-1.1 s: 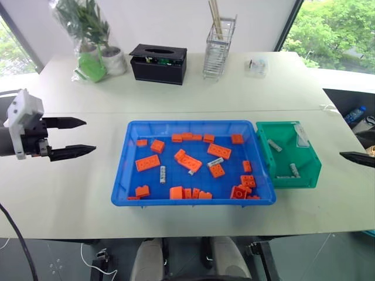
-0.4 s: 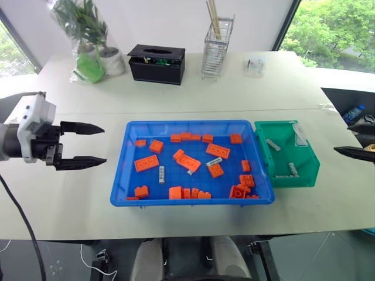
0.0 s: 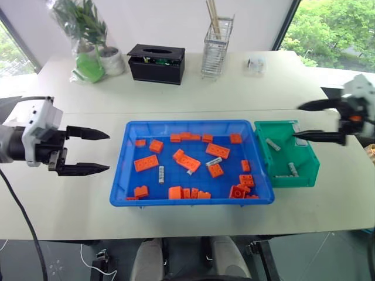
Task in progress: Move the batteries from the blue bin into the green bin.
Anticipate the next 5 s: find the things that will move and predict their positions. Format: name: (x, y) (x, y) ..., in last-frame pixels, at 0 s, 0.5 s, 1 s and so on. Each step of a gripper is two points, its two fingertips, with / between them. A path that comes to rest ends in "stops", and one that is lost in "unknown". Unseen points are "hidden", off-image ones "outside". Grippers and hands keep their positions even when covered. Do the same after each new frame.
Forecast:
grey battery: (162, 174) (162, 174) (162, 174) (162, 174) (180, 164) (270, 131) hidden hidden hidden (275, 139) (275, 139)
grey battery: (195, 167) (195, 167) hidden hidden hidden (195, 167) (195, 167) (195, 167) (199, 168) (203, 169) (203, 169)
long orange brick: (189, 163) (189, 163) (189, 163) (189, 163) (189, 163) (189, 163) (189, 163) (189, 163) (182, 161) (173, 164) (161, 181)
small orange brick: (180, 155) (180, 155) hidden hidden hidden (180, 155) (180, 155) (180, 155) (175, 153) (171, 152) (171, 152)
rounded orange brick: (176, 193) (176, 193) (176, 193) (186, 192) stops
small orange brick: (187, 194) (187, 194) (187, 194) (197, 193) stops
small orange brick: (196, 193) (196, 193) (196, 193) (203, 194) stops
two-stud orange brick: (205, 196) (205, 196) (205, 196) (213, 196) stops
left gripper: (110, 137)/(110, 167) (120, 138)/(117, 169) (122, 140)/(120, 171) (122, 141)/(121, 172) (123, 138)/(122, 168) (129, 138)/(129, 167) (131, 136)/(131, 165) (134, 133)/(132, 163) (132, 132)/(131, 161) stops
right gripper: (296, 108)/(292, 135) (173, 136)/(178, 166) (165, 156)/(166, 182) (165, 161)/(164, 188) (181, 155)/(178, 173) (276, 125)/(263, 139) (234, 129)/(223, 147) (195, 138)/(182, 159) (187, 146)/(177, 164) (179, 153)/(172, 170) (179, 155)/(177, 179)

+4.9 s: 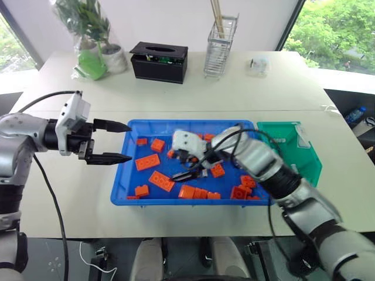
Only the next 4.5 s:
grey battery: (203, 169) (203, 169) (211, 161) (248, 135) (283, 148) (282, 160) stops
grey battery: (215, 162) (215, 162) (215, 162) (215, 162) (215, 162) (215, 162) (215, 161) (213, 159) (221, 147) (278, 135)
left gripper: (132, 129)/(132, 158) (133, 129)/(133, 159) (134, 128)/(134, 157) (137, 129)/(136, 157) (141, 127)/(140, 156) (142, 127)/(140, 155) (141, 127)/(140, 156) (139, 124)/(138, 153) (138, 122)/(138, 151) (138, 122)/(138, 150)
right gripper: (173, 155)/(170, 179) (205, 155)/(207, 181) (211, 151)/(210, 170) (253, 127)/(242, 143) (278, 132)/(267, 150) (223, 129)/(222, 153) (215, 146)/(218, 157) (213, 152)/(216, 162) (224, 143)/(223, 151) (284, 132)/(278, 140)

